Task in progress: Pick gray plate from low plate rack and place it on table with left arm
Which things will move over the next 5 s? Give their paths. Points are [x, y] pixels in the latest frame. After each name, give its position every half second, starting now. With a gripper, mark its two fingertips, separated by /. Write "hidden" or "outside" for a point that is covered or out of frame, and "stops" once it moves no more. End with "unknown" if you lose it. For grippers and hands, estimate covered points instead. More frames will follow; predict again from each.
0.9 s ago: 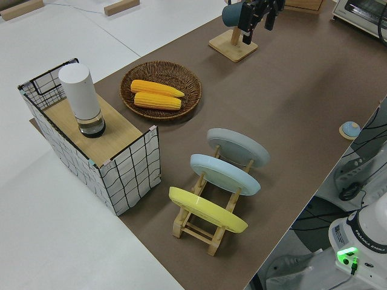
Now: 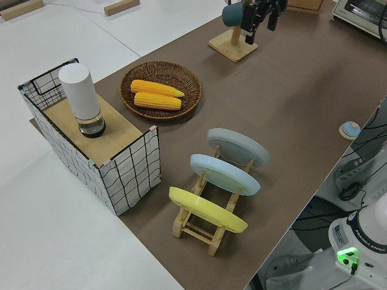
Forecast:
gray plate: [238, 148] [238, 148] [238, 148] [238, 148] [238, 148] [238, 148] [238, 148] [238, 147] [241, 141] [249, 126] [261, 108]
black robot gripper: [249, 43]/[271, 30] [260, 55]/[281, 40] [271, 67]/[292, 51] [261, 92]/[280, 76] [248, 120]/[265, 103] [240, 138]/[254, 122] [239, 145]/[248, 133] [238, 148]/[244, 140] [240, 141]/[243, 137] [247, 123]/[250, 120] [259, 107]/[262, 104]

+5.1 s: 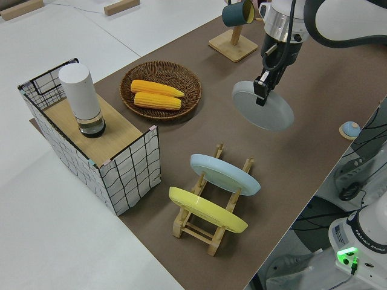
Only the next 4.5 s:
gray plate: [263, 106] [284, 87] [291, 85] [291, 92] [290, 100] [287, 108] [286, 114] [285, 117] stops
black robot gripper: [260, 105]/[263, 101] [278, 88]/[281, 84] [282, 88]/[284, 85] [280, 98]/[281, 95] [277, 107]/[278, 104] [275, 115]/[276, 112] [270, 120]/[272, 113] [264, 124]/[267, 110] [259, 97]/[270, 82] [255, 62]/[274, 48]

